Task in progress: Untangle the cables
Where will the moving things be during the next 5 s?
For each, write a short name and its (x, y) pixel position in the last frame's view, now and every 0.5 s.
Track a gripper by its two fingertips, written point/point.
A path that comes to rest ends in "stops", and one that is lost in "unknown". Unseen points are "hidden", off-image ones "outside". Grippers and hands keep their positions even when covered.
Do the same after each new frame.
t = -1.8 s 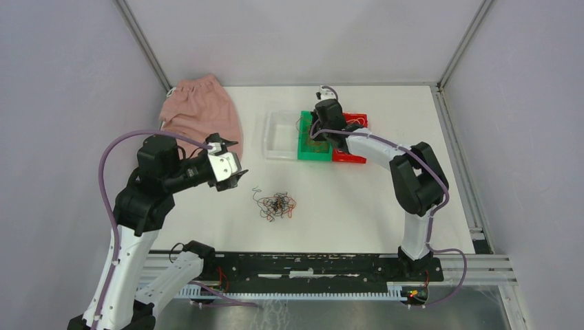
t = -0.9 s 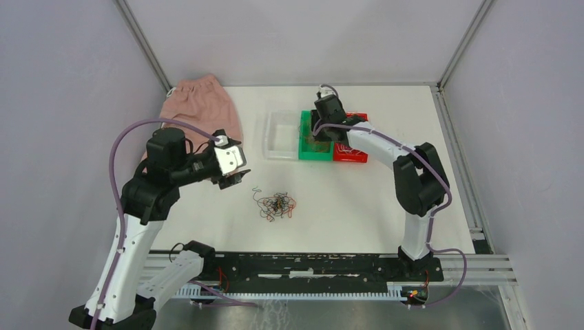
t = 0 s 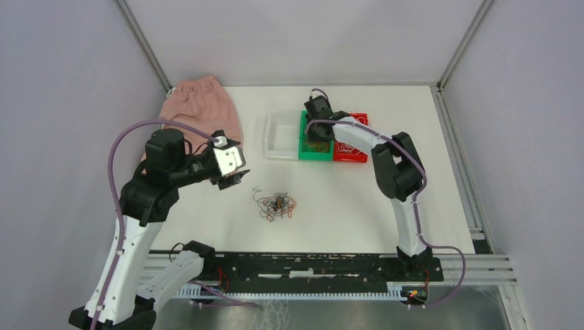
orange cable: (278, 207) (278, 207) (278, 207) (278, 207) (276, 207) (276, 207) (274, 205) (271, 194) (265, 179) (258, 175) (255, 176)
black cable: (276, 205) (276, 205) (276, 205) (276, 205) (275, 205) (274, 205) (273, 205) (273, 206) (275, 207) (271, 208) (265, 209)
robot's left gripper: (241, 144)/(250, 170) (242, 151)/(251, 176) (246, 171)/(253, 194) (245, 171)/(252, 194) (246, 171)/(253, 195) (246, 172)/(253, 195) (246, 172)/(252, 196) (247, 172)/(253, 196) (256, 174)/(262, 200) (266, 178)/(267, 182) (261, 168)/(261, 168)
robot's right gripper: (310, 139)/(316, 139) (304, 123)/(321, 120) (294, 206)/(304, 199) (292, 210)/(295, 208) (292, 202)/(292, 202) (285, 199)/(295, 191) (287, 196)/(287, 196) (281, 181)/(281, 181) (261, 155)/(261, 155) (255, 151)/(255, 151) (270, 176)/(279, 162)

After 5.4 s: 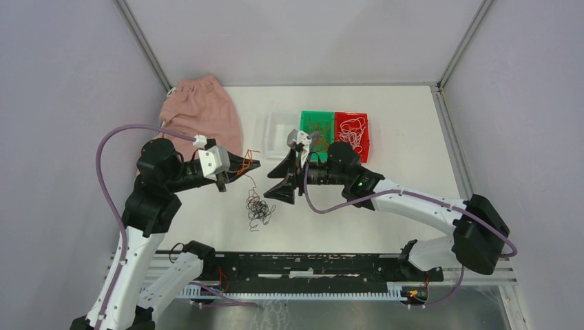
orange cable: (252, 177) (248, 170) (237, 154) (239, 156) (250, 167) (253, 171) (256, 173) (287, 156) (313, 138) stops
black cable: (260, 211) (256, 202) (255, 206) (250, 207) stops
robot's left gripper: (261, 163)/(261, 163) (260, 157)/(260, 157) (250, 135)/(250, 135) (250, 130)/(250, 130) (259, 149)/(259, 149) (258, 154)/(258, 154) (259, 154)/(259, 154) (249, 154)/(256, 179) (241, 166)/(248, 191) stops
robot's right gripper: (264, 195)/(267, 177) (240, 187)/(242, 182) (248, 201)/(253, 195) (252, 193)/(260, 183) (264, 181)/(272, 165) (272, 173)/(280, 152) (253, 173)/(255, 163) (294, 126)/(294, 126) (318, 113)/(318, 113) (324, 113)/(324, 113) (314, 117)/(323, 112)

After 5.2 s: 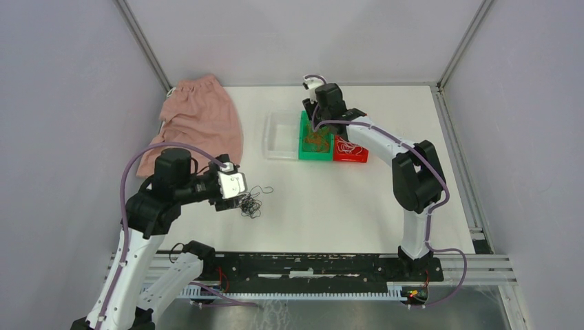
robot's left gripper: (240, 167)/(246, 194) (240, 177)/(246, 201) (227, 182)/(236, 200) (223, 182)/(232, 200) (225, 183)/(233, 202) (225, 186)/(233, 207) (226, 186)/(234, 207) (227, 185)/(234, 207) (226, 182)/(234, 205) (229, 172)/(239, 193) (239, 173)/(247, 193)
robot's right gripper: (312, 118)/(321, 114) (292, 135)/(304, 128) (274, 181)/(279, 172) (260, 192)/(261, 180) (256, 194)/(255, 183) (254, 186)/(254, 184) (255, 192)/(251, 178) (248, 191)/(246, 180) (247, 187)/(247, 187) (246, 167)/(246, 167) (242, 165)/(242, 165)

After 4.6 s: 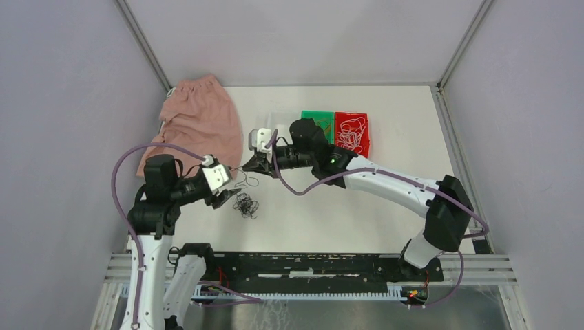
black cable: (245, 191) (248, 193) (252, 195) (250, 188) (247, 169) (245, 162) (239, 147) (224, 126) (203, 103) (230, 135) (239, 156)
black cable: (245, 206) (254, 217) (260, 220) (256, 219) (256, 206) (255, 212) (256, 201) (257, 203) (262, 213) stops
robot's left gripper: (232, 169)/(241, 189) (241, 175)/(249, 195) (247, 176)/(250, 185) (247, 168)/(247, 168) (244, 155)/(244, 155) (241, 148)/(241, 148) (238, 137)/(238, 137) (223, 109)/(223, 109) (194, 58)/(194, 58) (234, 127)/(234, 127) (239, 141)/(239, 141)
robot's right gripper: (243, 169)/(243, 169) (241, 161)/(241, 161) (238, 156)/(238, 156) (248, 171)/(254, 148) (256, 187)/(263, 160) (241, 186)/(248, 168) (239, 188)/(243, 180) (245, 198)/(250, 189) (253, 198)/(260, 187) (252, 177)/(264, 150) (263, 176)/(276, 151)

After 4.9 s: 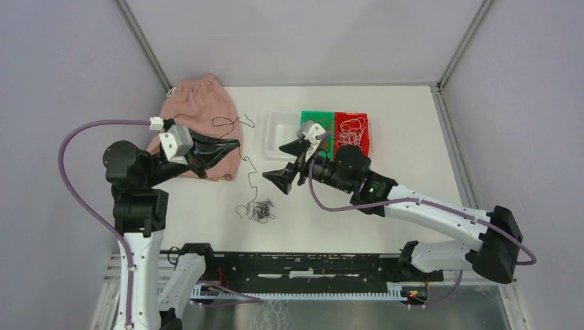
black cable: (243, 160) (243, 148) (252, 143) (260, 135) (267, 122) (273, 125) (276, 123) (276, 123) (280, 123) (289, 121) (284, 124)
robot's left gripper: (239, 140)/(239, 140) (240, 142)/(240, 142) (239, 144)/(240, 145) (230, 157)/(245, 181) (225, 167)/(241, 193) stops
robot's right gripper: (263, 173)/(278, 149) (251, 182)/(258, 157) (249, 163)/(249, 163) (273, 121)/(273, 121) (277, 109)/(277, 109) (282, 113)/(282, 113) (290, 108)/(290, 108) (290, 108)/(290, 108) (287, 111)/(287, 111) (301, 110)/(301, 110) (294, 109)/(294, 109)

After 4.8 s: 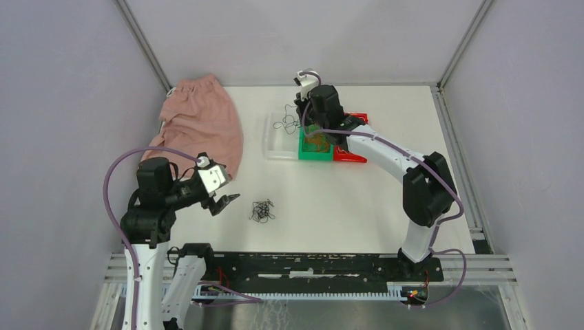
black cable: (287, 121) (280, 130) (278, 132) (280, 136) (282, 140) (286, 140) (286, 137) stops
robot's left gripper: (226, 167)/(239, 193) (226, 167)/(239, 194) (226, 168)/(239, 195) (226, 169)/(239, 195) (227, 168)/(239, 195) (227, 168)/(239, 195) (227, 169)/(239, 197) (231, 176)/(242, 204) stops
robot's right gripper: (299, 109)/(299, 109) (282, 122)/(282, 122) (282, 123)/(282, 123) (291, 124)/(291, 124) (285, 135)/(291, 132) (284, 118)/(296, 113) (285, 124)/(296, 119) (280, 169)/(293, 161) (268, 198)/(276, 196) (264, 200)/(275, 198) (270, 201)/(270, 201)

